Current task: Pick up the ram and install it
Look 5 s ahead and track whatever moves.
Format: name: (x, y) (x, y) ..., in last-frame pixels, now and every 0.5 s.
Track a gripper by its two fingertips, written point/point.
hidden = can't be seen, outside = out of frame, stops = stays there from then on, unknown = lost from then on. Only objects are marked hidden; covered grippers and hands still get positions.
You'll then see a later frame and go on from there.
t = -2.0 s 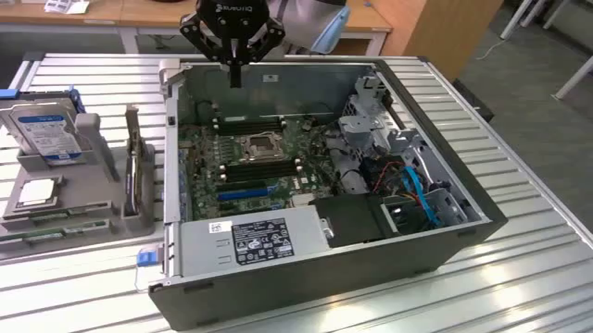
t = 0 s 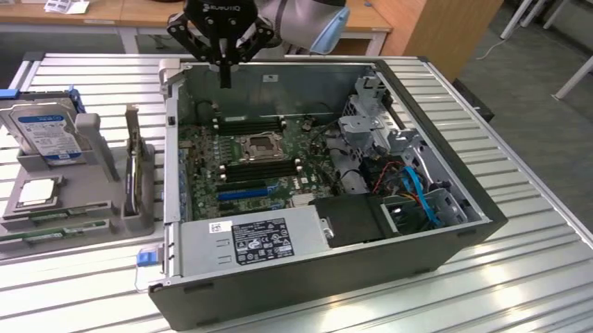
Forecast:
gripper: (226, 84)/(225, 84) (210, 84)/(210, 84) (194, 85)/(193, 85) (177, 85)/(176, 85) (159, 86)/(159, 86) (141, 86)/(140, 86) (122, 87)/(122, 87) (103, 87)/(102, 87) (83, 88)/(82, 88) (62, 88)/(62, 88) (41, 89)/(41, 89)

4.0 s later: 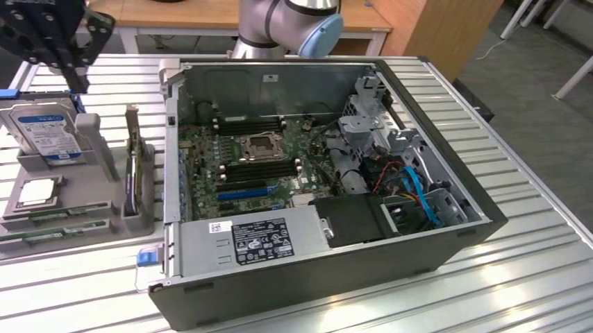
gripper: (83, 88)/(82, 88) (62, 88)/(62, 88) (41, 89)/(41, 89) (36, 89)/(35, 89) stops

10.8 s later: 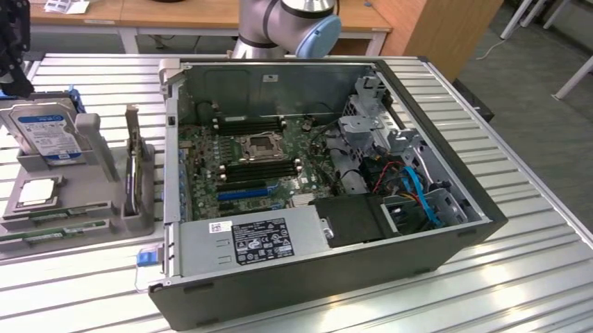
gripper: (24, 92)/(24, 92) (23, 92)/(23, 92) (23, 93)/(23, 93) (22, 93)/(22, 93) (22, 93)/(22, 93) (19, 100)/(19, 100) (14, 109)/(14, 110) (9, 120)/(9, 120) (10, 123)/(9, 123) (14, 129)/(14, 129) (18, 135)/(18, 135)

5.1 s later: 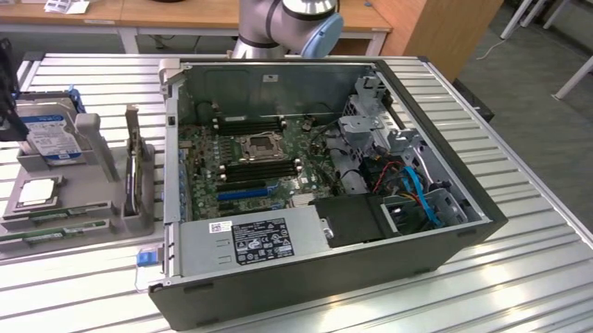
gripper: (19, 136)/(18, 136) (22, 141)/(22, 142) (26, 146)/(26, 147) (30, 152)/(30, 152) (33, 157)/(33, 157) (36, 161)/(36, 162) (40, 166)/(40, 167) (43, 171)/(43, 171) (44, 182)/(43, 183) (43, 197)/(43, 198) (45, 204)/(45, 204)

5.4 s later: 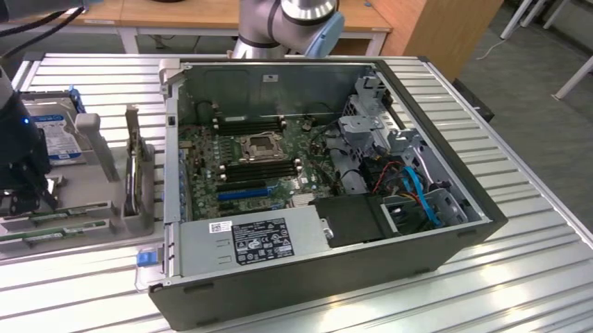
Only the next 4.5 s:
gripper: (47, 208)/(47, 208) (50, 211)/(50, 212) (53, 215)/(53, 215) (56, 218)/(56, 218) (59, 220)/(58, 223) (60, 218)/(58, 227) (58, 216)/(55, 224) (58, 217)/(56, 225) (61, 220)/(58, 228) (54, 222)/(51, 231)

